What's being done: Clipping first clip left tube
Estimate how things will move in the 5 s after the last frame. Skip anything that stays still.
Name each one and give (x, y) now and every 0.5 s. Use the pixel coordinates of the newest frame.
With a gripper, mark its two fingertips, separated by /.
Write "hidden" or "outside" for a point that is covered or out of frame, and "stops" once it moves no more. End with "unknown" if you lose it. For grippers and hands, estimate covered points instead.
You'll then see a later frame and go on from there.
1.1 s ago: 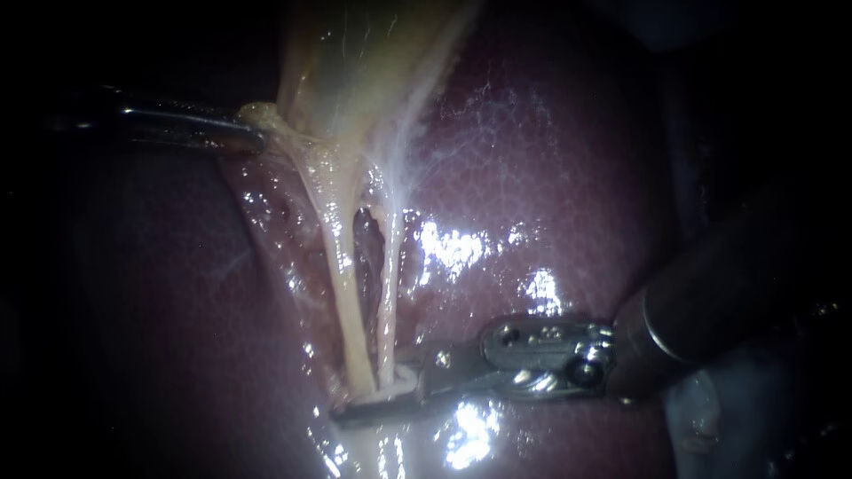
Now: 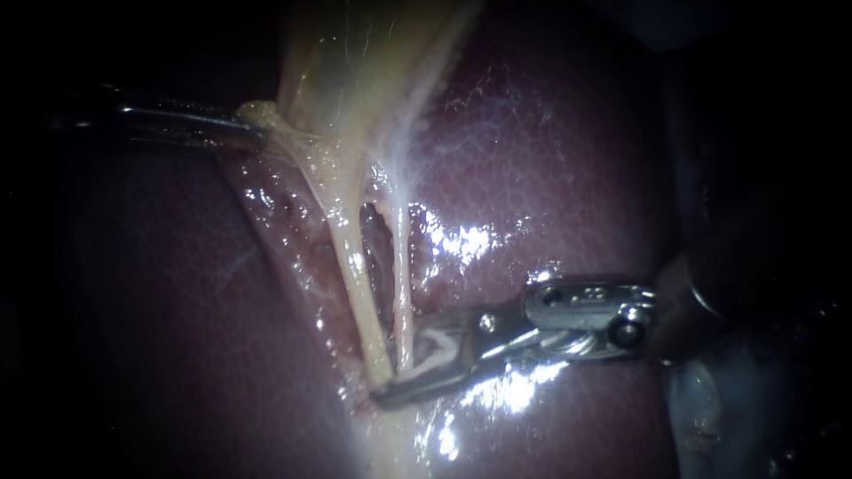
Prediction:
white surgical clip: (421, 358) (450, 338) (473, 327) (449, 319) (430, 326) (416, 328) (399, 341) (373, 354) (365, 369) (364, 384) (359, 388)
right gripper: (386, 355)/(377, 398) (410, 323)/(408, 381) (429, 301)/(438, 371) (398, 298)/(409, 359) (386, 310)/(394, 367) (372, 313)/(380, 368) (356, 325)/(363, 383) (326, 340)/(342, 396) (316, 356)/(338, 415) (315, 374)/(339, 432) (308, 385)/(323, 425)

